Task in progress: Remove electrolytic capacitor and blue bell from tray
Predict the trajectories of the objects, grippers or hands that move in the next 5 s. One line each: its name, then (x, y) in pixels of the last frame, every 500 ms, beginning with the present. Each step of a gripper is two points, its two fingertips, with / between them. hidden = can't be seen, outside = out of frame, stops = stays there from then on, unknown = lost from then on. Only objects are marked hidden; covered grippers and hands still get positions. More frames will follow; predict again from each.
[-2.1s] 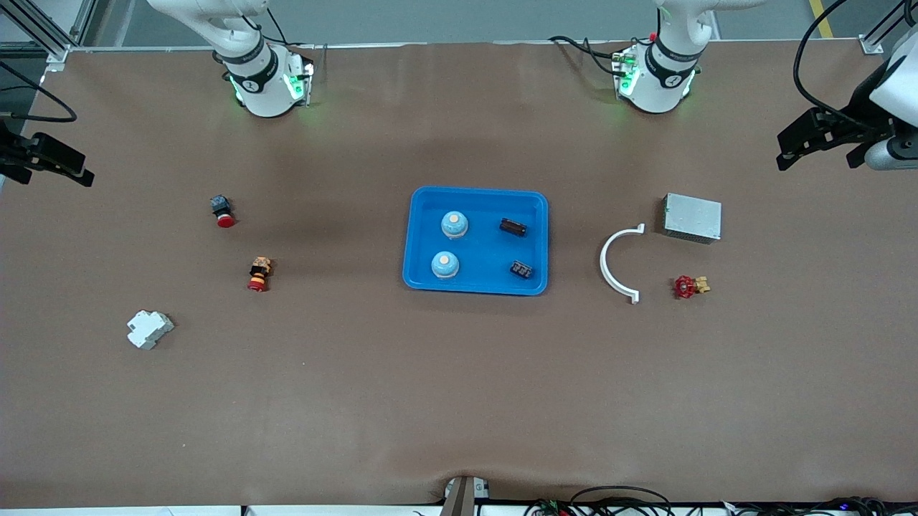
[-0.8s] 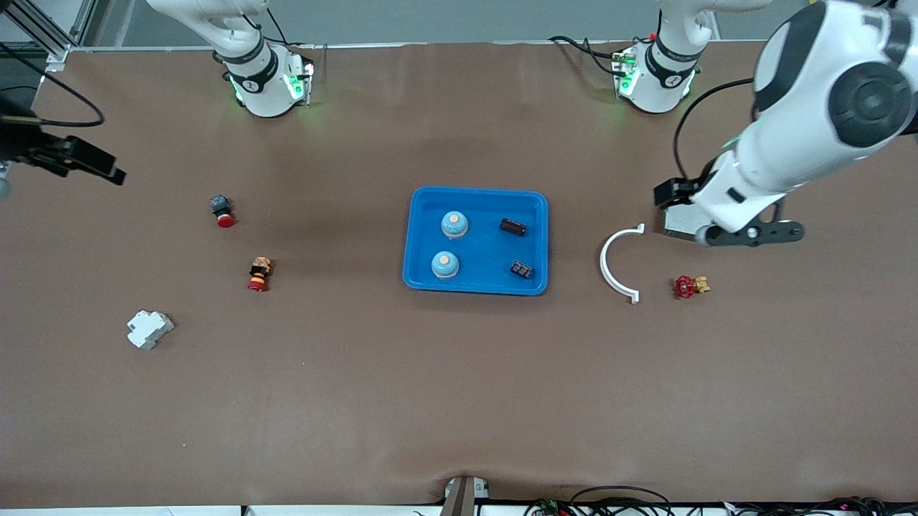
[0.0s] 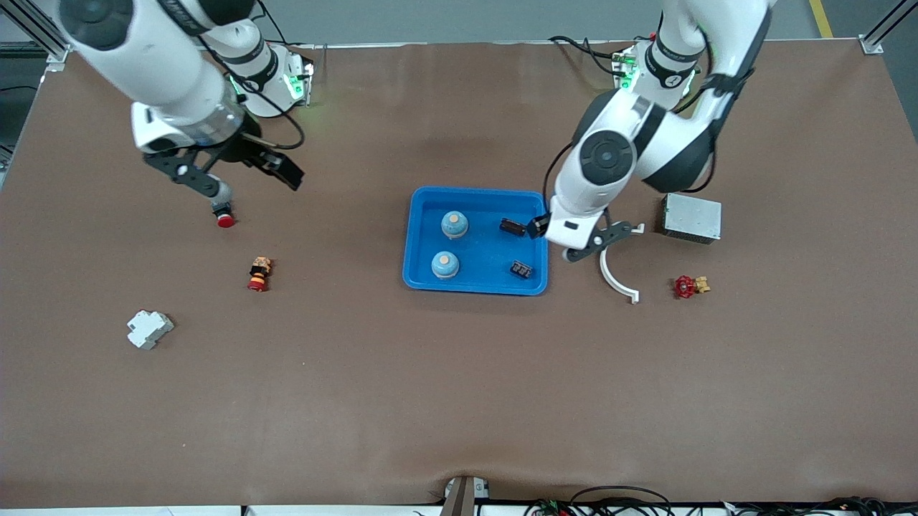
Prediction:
black cylindrical capacitor: (512, 226) hidden hidden hidden hidden hidden (652, 270) (657, 271) (663, 267) hidden hidden
robot's left gripper: (539, 233)/(576, 214) (501, 242)/(526, 218) (500, 244)/(516, 219) (505, 240)/(512, 227) (523, 239)/(528, 229) (584, 247)/(590, 236) (647, 260)/(651, 248) (651, 268)/(656, 257) (658, 275)/(663, 261) (651, 292)/(664, 257) (616, 290)/(629, 253)
robot's right gripper: (256, 163)/(298, 185) (331, 168)/(368, 192) (384, 194)/(415, 219) (410, 217)/(437, 242) (422, 237)/(447, 263) (427, 249)/(451, 276) stops

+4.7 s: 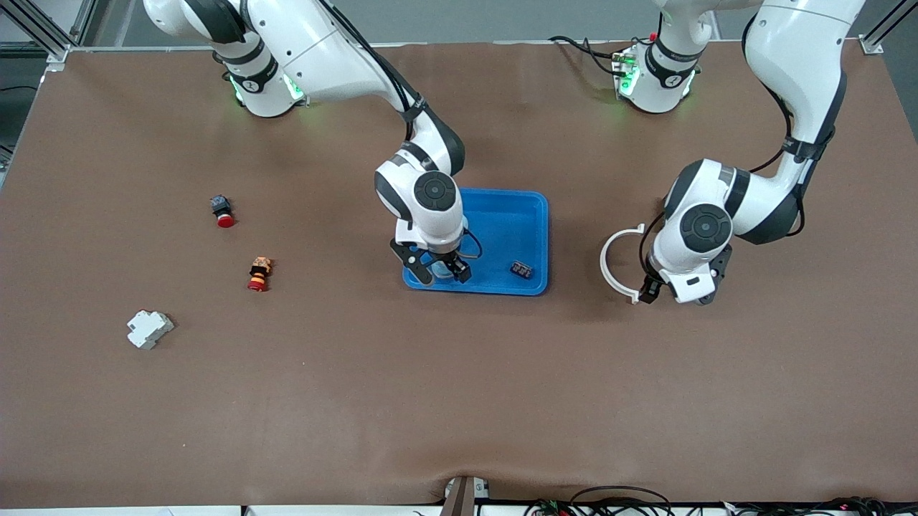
blue bell: (445, 265) (443, 263) (442, 261) (425, 261) (337, 271) (254, 286) (213, 293) (194, 294) (197, 290) (206, 290) (211, 291)
robot's left gripper: (644, 291)/(658, 256) (598, 287)/(610, 250) (539, 278)/(551, 247) (519, 276)/(527, 259) (512, 276)/(519, 260) (514, 276)/(520, 264) (515, 286)/(520, 274) (563, 290)/(569, 277) (637, 296)/(645, 283) (700, 301)/(710, 289) (737, 309)/(747, 298)
robot's right gripper: (434, 250)/(457, 276) (434, 254)/(454, 275) (441, 252)/(458, 269) (418, 243)/(437, 261) (319, 259)/(345, 273) (237, 280)/(265, 289) (182, 296)/(210, 301) (184, 292)/(211, 296) (184, 287)/(209, 290) (195, 287)/(219, 291) (198, 289)/(222, 293)

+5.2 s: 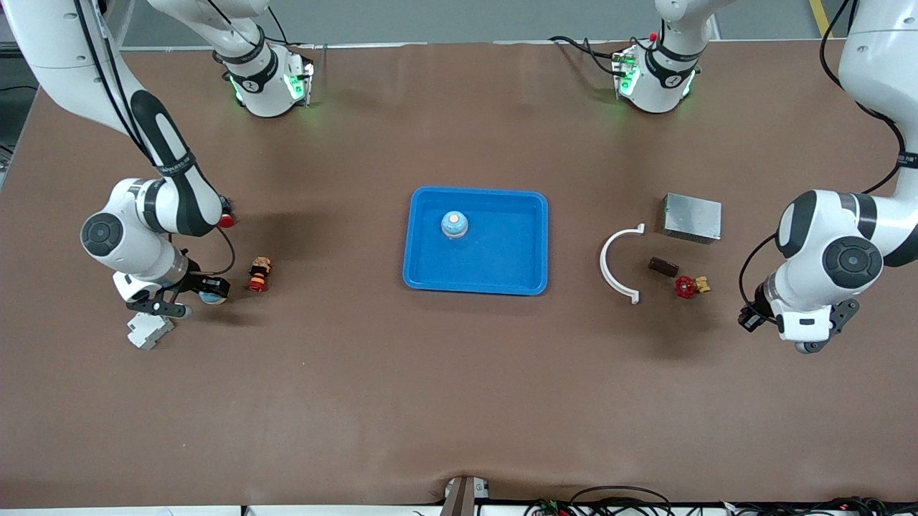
robot's left gripper: (745, 318)/(755, 307) (733, 322)/(742, 312) (726, 322)/(737, 310) (732, 338)/(758, 311) (742, 335)/(778, 311) (776, 303)/(825, 284) (799, 276)/(855, 261) (801, 245)/(860, 228) (788, 215)/(850, 199) (760, 198)/(820, 186) (765, 171)/(825, 165)
robot's right gripper: (200, 290)/(223, 293) (199, 290)/(226, 294) (197, 290)/(231, 295) (179, 288)/(218, 290) (213, 271)/(252, 283) (315, 230)/(352, 250) (376, 208)/(410, 231) (412, 212)/(441, 234) (429, 210)/(457, 232) (436, 213)/(463, 235) (439, 214)/(466, 236)

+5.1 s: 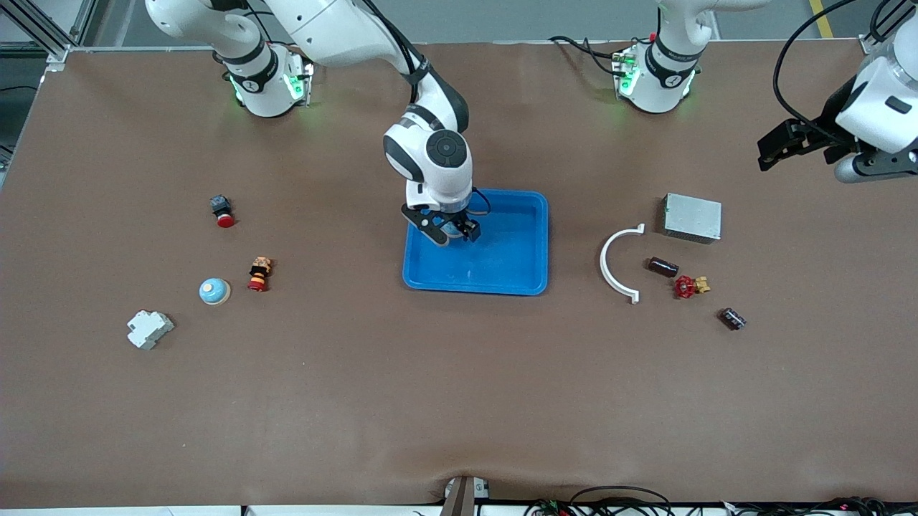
blue bell: (455, 225) (455, 225) (455, 226) (454, 230) (422, 247) (351, 264) (280, 279) (217, 295) (185, 308) (185, 320) (192, 331)
robot's right gripper: (439, 214)/(466, 236) (444, 220)/(462, 235) (445, 221)/(462, 235) (446, 225)/(463, 240) (412, 242)/(431, 257) (331, 261)/(355, 274) (255, 286)/(281, 295) (192, 304)/(220, 309) (159, 315)/(186, 318) (163, 327)/(190, 329) (172, 337)/(197, 339)

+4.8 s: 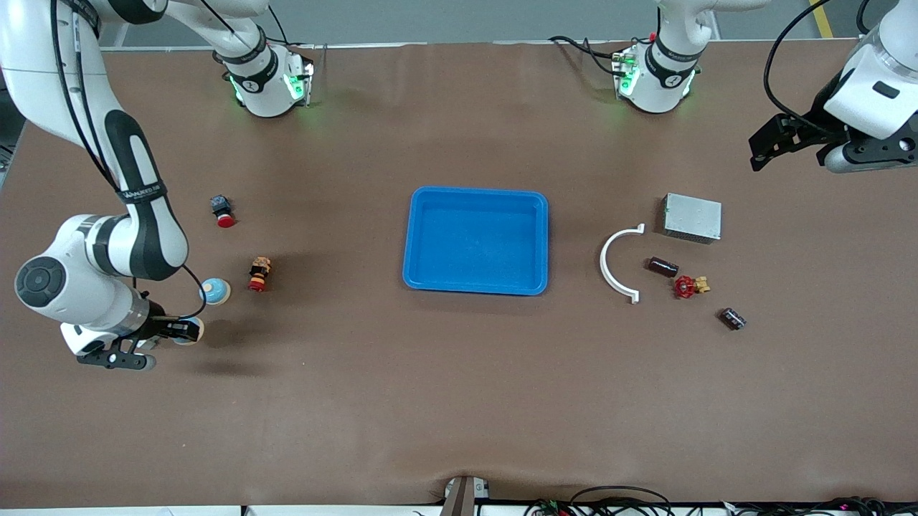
robot's left gripper: (756, 166)/(816, 161) (760, 167)/(820, 161) (762, 166)/(822, 160) (762, 165)/(822, 159) (762, 165)/(823, 159) (762, 165)/(822, 159) (763, 164)/(824, 158) (763, 163)/(824, 158) (762, 163)/(823, 158) (765, 161)/(826, 155) (774, 152)/(836, 145)
robot's right gripper: (168, 334)/(194, 337) (178, 341)/(203, 343) (182, 342)/(206, 344) (174, 343)/(202, 347) (168, 343)/(205, 348) (151, 335)/(191, 339) (128, 316)/(172, 319) (95, 269)/(146, 272) (75, 222)/(129, 224) (51, 194)/(110, 197) (46, 182)/(105, 184)

